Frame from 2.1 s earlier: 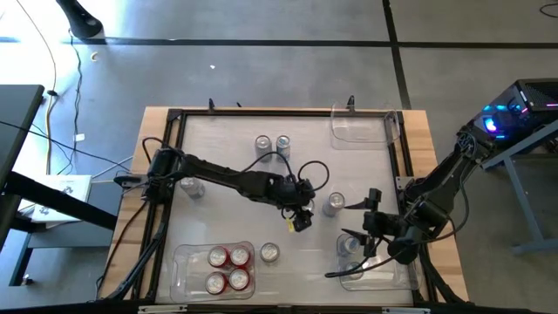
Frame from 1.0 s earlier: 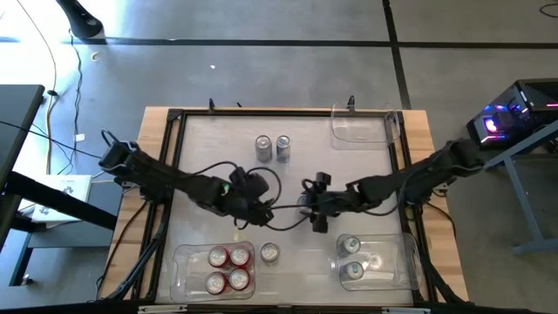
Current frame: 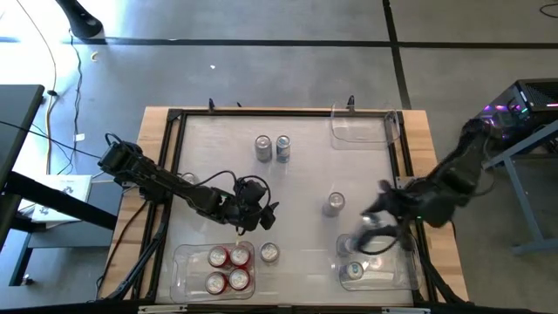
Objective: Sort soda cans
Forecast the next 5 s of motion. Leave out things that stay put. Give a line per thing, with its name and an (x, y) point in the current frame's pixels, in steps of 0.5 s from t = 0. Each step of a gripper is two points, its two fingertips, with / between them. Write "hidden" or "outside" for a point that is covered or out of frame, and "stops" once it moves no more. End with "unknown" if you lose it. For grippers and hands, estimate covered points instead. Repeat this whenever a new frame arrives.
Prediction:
slim silver and blue can: (368, 223) (372, 240) (367, 244) (365, 246) stops
slim silver and blue can: (283, 148) (283, 148) (283, 148) (283, 148) (283, 148) (283, 148) (283, 148) (285, 155) (294, 184) (303, 218) (306, 220)
robot's left gripper: (267, 189)/(279, 202) (267, 189)/(279, 202) (269, 185)/(280, 198) (270, 184)/(282, 197) (272, 183)/(283, 195) (282, 130)/(290, 143) (286, 134)/(289, 149) (288, 141)/(290, 153) (302, 188)/(303, 202) (310, 209)/(310, 223) (312, 214)/(310, 233)
robot's right gripper: (366, 232)/(362, 217) (370, 245)/(368, 231) (361, 251)/(360, 237) (359, 252)/(357, 231) (361, 253)/(358, 229) (358, 245)/(357, 220) (357, 242)/(356, 218) (357, 242)/(357, 218) (355, 238)/(356, 214) (339, 243)/(338, 220) (317, 240)/(314, 218)

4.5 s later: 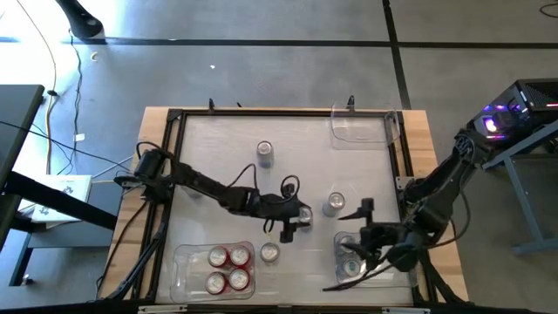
slim silver and blue can: (303, 218) (306, 220) (308, 222) (310, 223) (337, 240) (363, 257) (377, 268) (372, 269) (367, 270) stops
robot's left gripper: (310, 209)/(310, 223) (312, 214)/(310, 233) (291, 192)/(294, 213) (288, 196)/(291, 216) (286, 196)/(290, 216) (285, 195)/(289, 215) stops
robot's right gripper: (339, 243)/(338, 220) (317, 240)/(314, 218) (307, 232)/(304, 211) (303, 232)/(301, 218) (333, 239)/(328, 223) (387, 280)/(379, 263) (372, 277)/(367, 262) (366, 276)/(361, 261) (363, 280)/(358, 263) (361, 277)/(356, 260) (361, 278)/(355, 258)

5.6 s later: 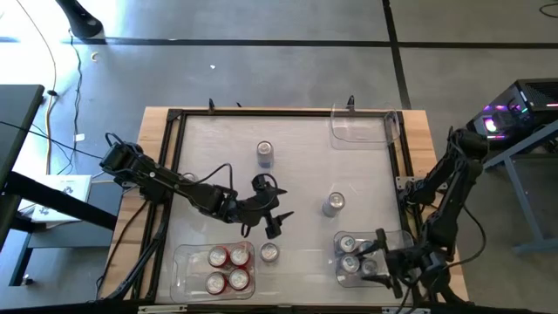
silver soda can: (334, 204) (334, 204) (334, 204) (334, 204) (335, 204) (336, 204) (335, 196) (334, 161) (350, 114) (345, 117) (341, 120)
robot's right gripper: (360, 278)/(355, 257) (341, 244)/(340, 222) (327, 210)/(328, 191) (328, 205)/(331, 188) (332, 207)/(335, 190) (334, 206)/(335, 193) (328, 197)/(330, 184) (324, 159)/(329, 146) (346, 102)/(355, 93) (337, 108)/(345, 101) (335, 110)/(344, 103)

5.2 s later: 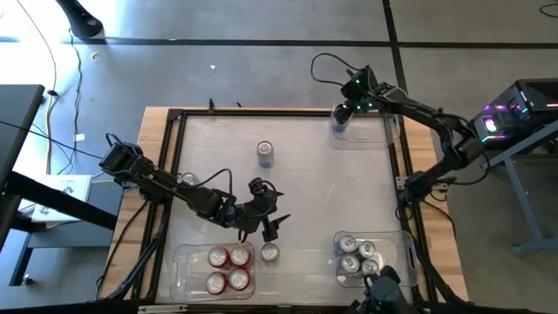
silver soda can: (265, 154) (265, 154) (265, 154) (265, 154) (265, 154) (266, 154) (268, 153) (272, 151) (280, 159) (317, 161) (328, 162)
robot's left gripper: (284, 195)/(290, 215) (284, 195)/(290, 214) (284, 195)/(290, 214) (284, 195)/(290, 214) (272, 179)/(282, 197) (260, 146)/(268, 162) (264, 139)/(272, 155) (272, 141)/(280, 155) (276, 149)/(283, 162) (322, 147)/(328, 162) (338, 146)/(344, 159)
robot's right gripper: (335, 111)/(344, 103) (333, 114)/(342, 107) (332, 114)/(340, 106) (332, 111)/(340, 103) (333, 107)/(342, 97) (325, 153)/(328, 141) (329, 170)/(331, 156) (329, 172)/(330, 158) (329, 171)/(331, 157) (341, 160)/(344, 147) (346, 161)/(352, 149)

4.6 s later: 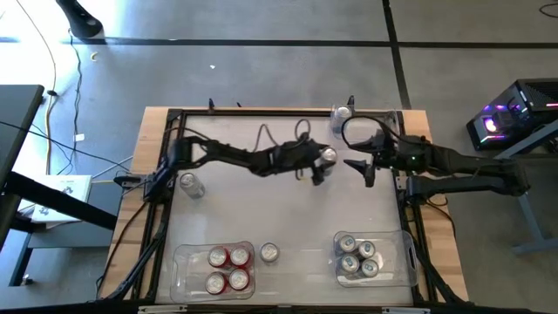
silver soda can: (326, 160) (329, 162) (331, 163) (334, 165) (334, 165) (335, 166) (335, 166) (335, 166) (335, 167) (335, 166) (343, 140)
robot's left gripper: (329, 147)/(334, 162) (338, 146)/(344, 160) (339, 150)/(345, 167) (330, 142)/(336, 162) (302, 141)/(311, 161) (298, 149)/(309, 169) (296, 150)/(307, 169) (295, 151)/(307, 170) stops
robot's right gripper: (343, 160)/(348, 147) (346, 162)/(352, 150) (346, 163)/(352, 151) (340, 161)/(347, 149) (333, 159)/(340, 147) (330, 162)/(338, 148) (331, 163)/(337, 149) (330, 162)/(336, 148) (329, 166)/(335, 152) (329, 167)/(335, 154) (337, 137)/(345, 126)

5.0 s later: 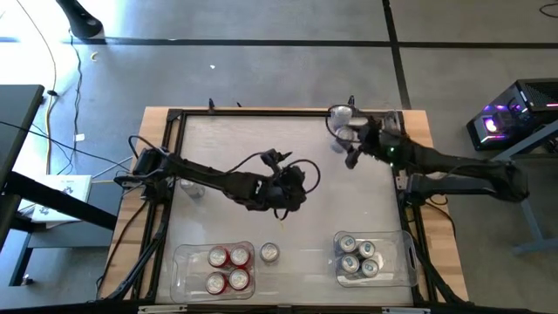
silver soda can: (343, 140) (342, 132) (341, 128) (339, 131) stops
silver soda can: (192, 185) (192, 185) (192, 185) (192, 185) (192, 185) (192, 185) (192, 185) (192, 185) (193, 186) (227, 181) (274, 165)
robot's left gripper: (292, 152)/(304, 171) (276, 154)/(291, 170) (276, 158)/(291, 175) (276, 158)/(291, 175) (277, 159)/(292, 176) (260, 155)/(275, 172) (218, 157)/(234, 172) (190, 168)/(206, 181) (179, 177)/(196, 189) (202, 180)/(214, 189) (269, 159)/(278, 171)
robot's right gripper: (337, 137)/(345, 126) (346, 116)/(356, 107) (334, 123)/(343, 114) (331, 127)/(340, 118) (333, 127)/(342, 117) (336, 124)/(345, 112) (328, 150)/(332, 135) (327, 160)/(329, 143) (327, 159)/(329, 143) (327, 157)/(329, 141) (327, 152)/(331, 136)

